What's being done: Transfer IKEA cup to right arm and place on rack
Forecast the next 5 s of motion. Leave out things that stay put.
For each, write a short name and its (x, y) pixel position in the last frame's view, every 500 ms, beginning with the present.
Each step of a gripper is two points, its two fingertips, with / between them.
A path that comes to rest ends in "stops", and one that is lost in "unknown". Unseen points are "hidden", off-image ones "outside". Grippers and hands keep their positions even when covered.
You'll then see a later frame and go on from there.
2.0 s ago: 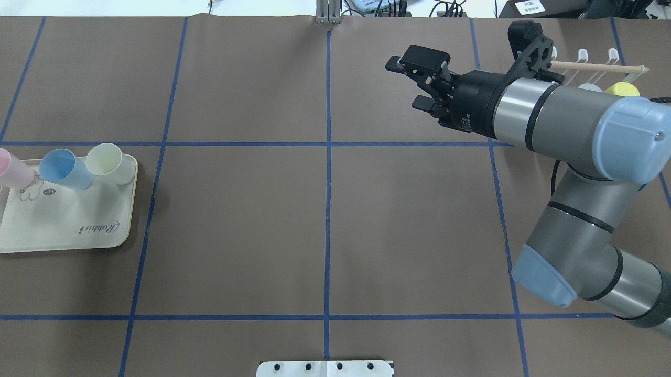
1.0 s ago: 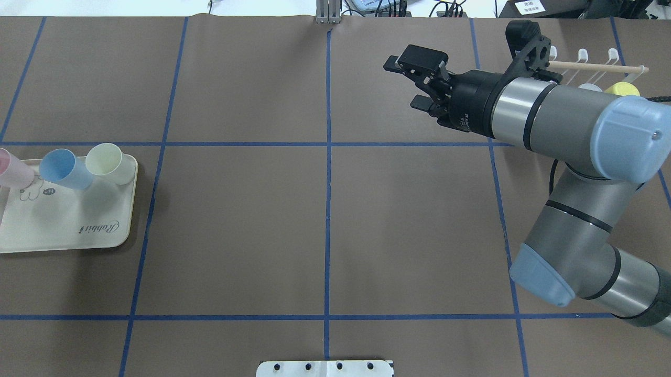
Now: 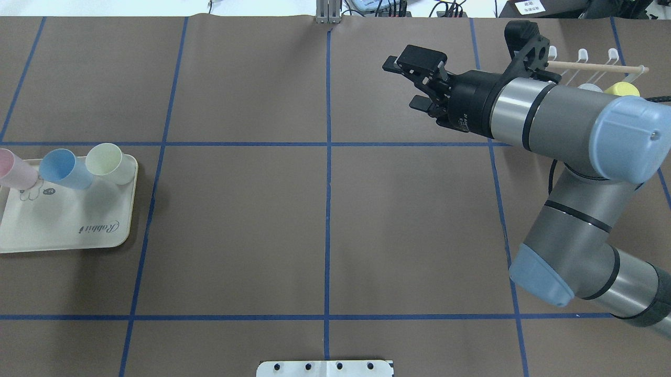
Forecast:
pink cup: (16, 170) (1, 162) hidden (7, 38) (84, 42) (184, 60) (213, 74) (231, 86) (262, 105) (280, 116) (286, 117)
robot's left gripper: outside outside outside outside (80, 53)/(81, 52) (185, 83)/(185, 82) (212, 100)/(212, 99) (223, 113)/(222, 112) (257, 135)/(256, 134) (279, 142)/(279, 141) (282, 142)/(281, 141)
robot's right gripper: (387, 64)/(411, 100) (385, 64)/(409, 99) (381, 63)/(405, 99) (379, 63)/(403, 99) (374, 60)/(397, 99) (365, 58)/(383, 102) (350, 68)/(362, 116) (325, 74)/(338, 125) (320, 77)/(333, 127) stops

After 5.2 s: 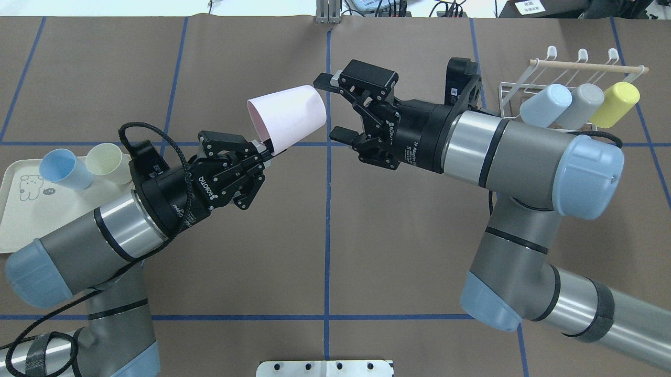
pink cup: (287, 117) (296, 118) (309, 122) (314, 124) (319, 126) (320, 129) (327, 116) (349, 91) (383, 56) (424, 36) (463, 20)
robot's left gripper: (283, 142)/(283, 140) (294, 143)/(294, 142) (304, 145)/(304, 144) (309, 149)/(309, 148) (315, 150)/(314, 148) (318, 153)/(317, 150) (315, 171)/(306, 138) (308, 176)/(299, 137) (271, 165)/(277, 139) (230, 133)/(251, 109) (186, 121)/(218, 96)
robot's right gripper: (317, 83)/(331, 131) (316, 85)/(331, 132) (316, 85)/(330, 133) (316, 85)/(330, 132) (316, 85)/(330, 133) (313, 92)/(324, 127) (317, 84)/(327, 120) (343, 51)/(352, 85) (376, 23)/(393, 48) (418, 4)/(443, 21) outside

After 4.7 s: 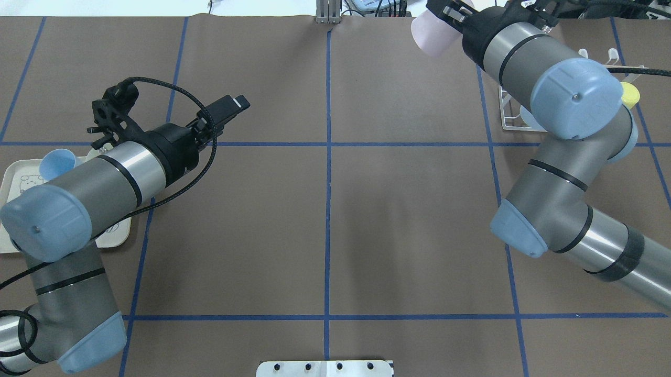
pink cup: (436, 30) (485, 15) (570, 2) (599, 10) (616, 22) (620, 30) (622, 36) (615, 48) (605, 62) stops
robot's left gripper: (216, 125)/(242, 101) (177, 125)/(212, 100) (154, 131)/(195, 108) (154, 131)/(195, 108) (154, 131)/(196, 109) (155, 132)/(196, 110) (155, 132)/(196, 110) (155, 133)/(196, 110) (155, 133)/(196, 111) (147, 136)/(189, 114) (90, 135)/(141, 122)
robot's right gripper: outside/(463, 11) outside outside outside outside (613, 15)/(645, 12) (608, 22)/(639, 20) (606, 27)/(638, 24) (603, 31)/(646, 27) (607, 6)/(650, 3) outside

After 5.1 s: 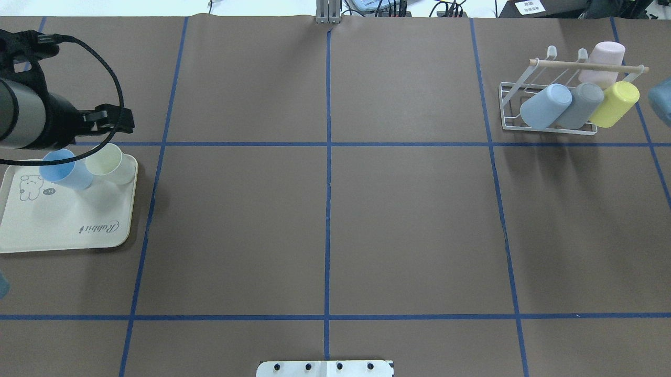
light blue cup: (66, 170) (66, 170) (66, 170) (66, 170) (66, 170) (66, 170) (66, 170) (58, 168) (34, 161) (2, 137) (35, 71)
robot's left gripper: (78, 137)/(130, 127) outside/(50, 145) outside/(28, 144) outside/(33, 148) outside/(40, 150) (11, 163)/(53, 160) (24, 169)/(56, 168) (42, 170)/(48, 170) (6, 160)/(7, 160) outside (7, 84)/(8, 83)
robot's right gripper: outside outside outside/(512, 3) outside/(456, 37) (411, 8)/(434, 49) (409, 9)/(432, 50) (409, 9)/(432, 50) (409, 9)/(432, 49) (410, 4)/(433, 46) (409, 6)/(432, 48) (402, 13)/(425, 55)

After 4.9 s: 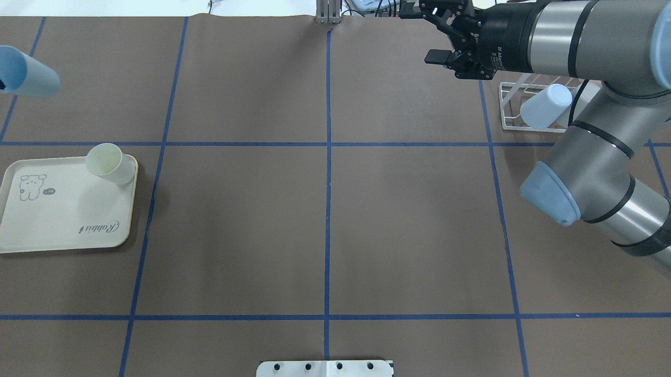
light blue cup: (24, 73) (111, 65) (215, 83) (287, 91) (293, 89) (284, 81) (283, 78) (296, 85) (309, 89) (315, 93) (319, 96)
robot's left gripper: outside (97, 81)/(97, 80) (209, 106)/(209, 105) (282, 117)/(281, 115) (277, 105)/(276, 103) (269, 100)/(269, 99) (276, 105)/(275, 104) (290, 112)/(290, 110) (304, 116)/(304, 114) (311, 121)/(311, 120) (316, 124)/(316, 123)
robot's right gripper: (403, 13)/(425, 54) (390, 13)/(413, 58) (362, 28)/(386, 74) (344, 28)/(365, 80) (342, 24)/(358, 79) (334, 46)/(346, 96) (330, 48)/(342, 98) (326, 53)/(338, 102) stops

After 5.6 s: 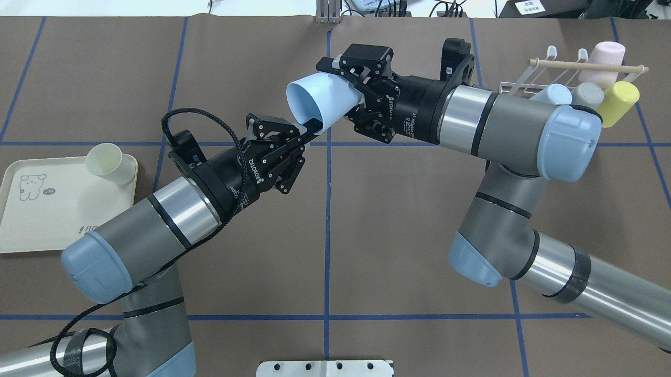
light blue cup: (325, 99) (327, 100) (362, 69) (436, 21) (492, 3) (527, 3) (560, 3) (572, 9) (578, 18) (585, 27) (588, 32)
robot's left gripper: (319, 125)/(318, 123) (318, 143)/(311, 110) (313, 152)/(304, 107) (284, 158)/(291, 126) (242, 169)/(262, 145) (186, 147)/(217, 125) (107, 139)/(144, 120) (63, 135)/(101, 117) (61, 136)/(99, 117) (60, 137)/(98, 118) (57, 140)/(94, 121)
robot's right gripper: (320, 63)/(330, 105) (322, 66)/(331, 100) (358, 36)/(366, 68) outside/(445, 14) outside outside outside outside (577, 6)/(607, 4) (580, 16)/(610, 12) (570, 25)/(599, 21)

